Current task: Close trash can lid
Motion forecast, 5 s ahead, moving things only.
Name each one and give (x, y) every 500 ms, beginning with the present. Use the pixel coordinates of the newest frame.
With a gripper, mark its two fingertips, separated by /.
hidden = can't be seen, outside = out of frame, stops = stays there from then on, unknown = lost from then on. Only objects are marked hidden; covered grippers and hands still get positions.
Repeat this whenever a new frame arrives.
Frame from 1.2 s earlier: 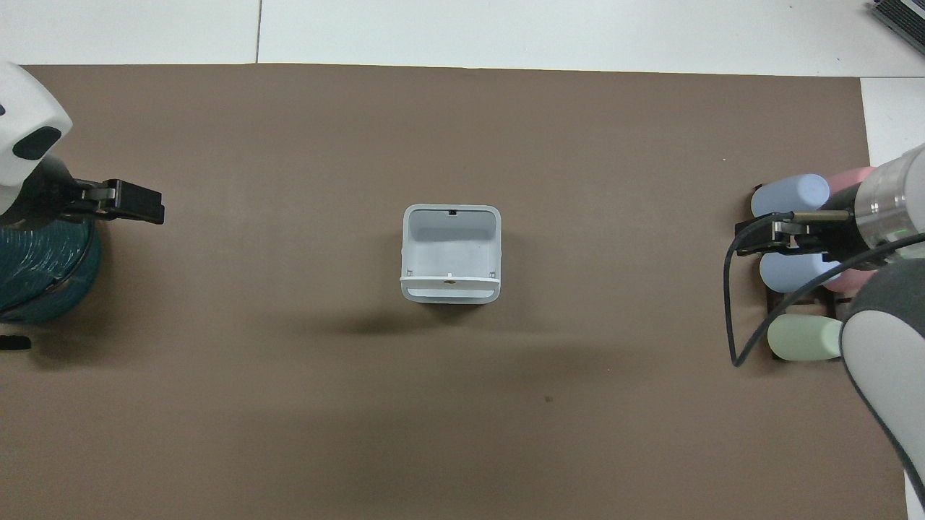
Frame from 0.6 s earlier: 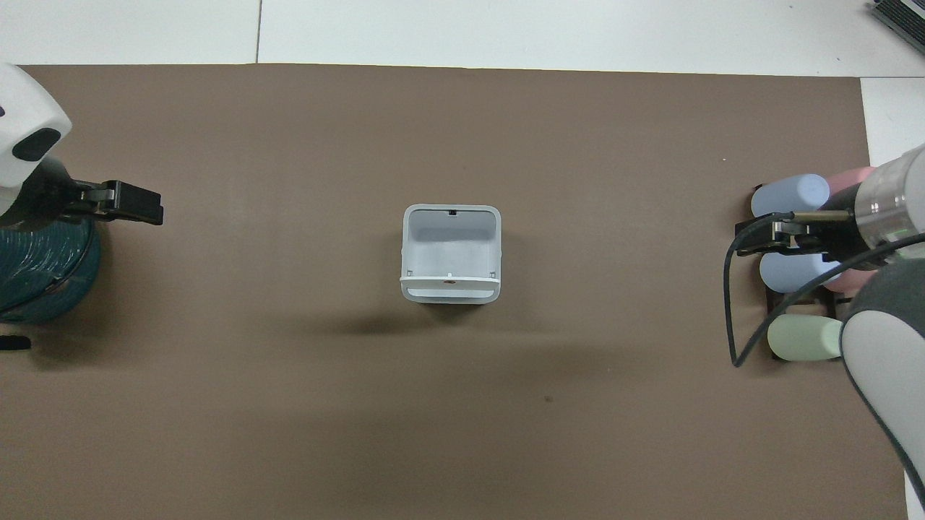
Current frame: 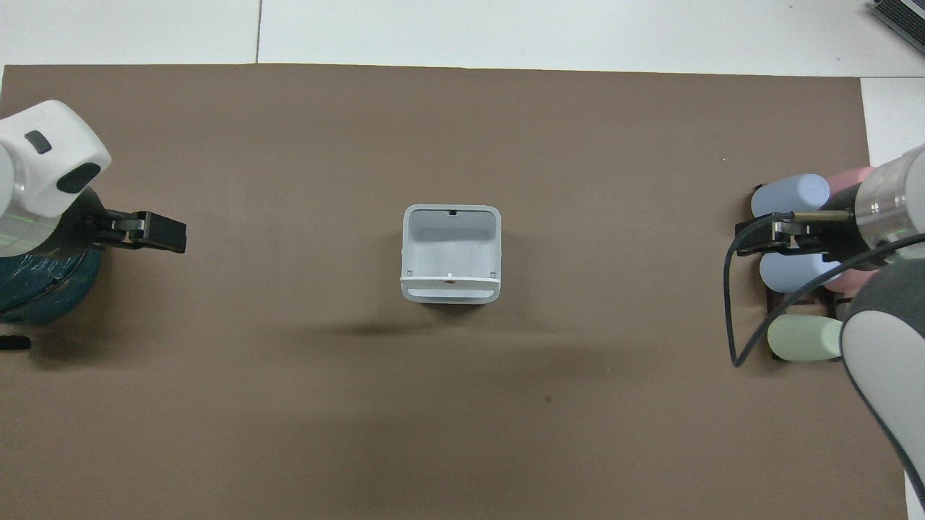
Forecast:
white trash can lid: (451, 286) (451, 286) (451, 286) (451, 286) (451, 282) (451, 269) (451, 259) stops
left gripper: (185, 238)/(185, 244) (290, 280)/(288, 285) (362, 298)/(362, 303) (423, 301)/(423, 307) (451, 280)/(451, 286) (457, 255)/(459, 260) (462, 234)/(464, 240) (456, 223)/(457, 229) (457, 219)/(458, 225) stops

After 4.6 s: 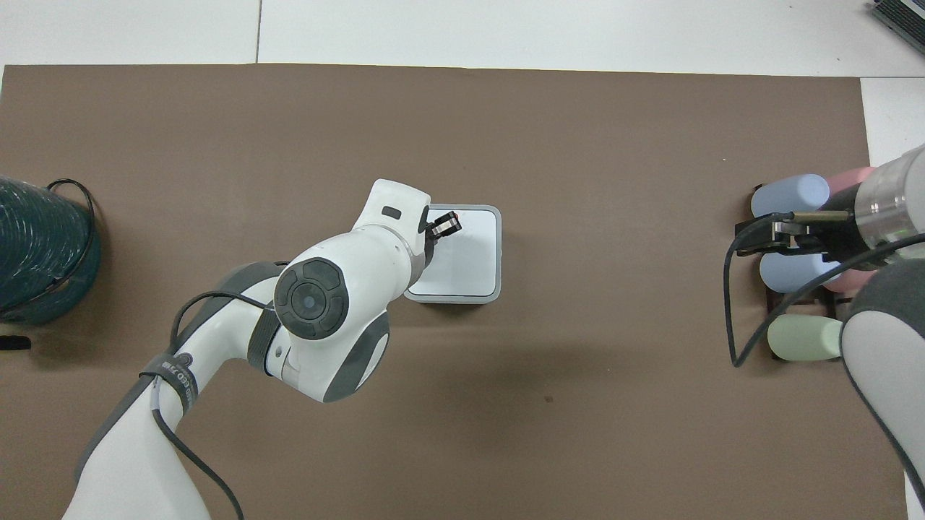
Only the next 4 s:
left gripper: (457, 218)/(458, 224) (458, 208)/(460, 214) (427, 172)/(428, 178) (326, 168)/(326, 177) (238, 191)/(237, 198) (153, 212)/(152, 218) (130, 217)/(129, 222) stops

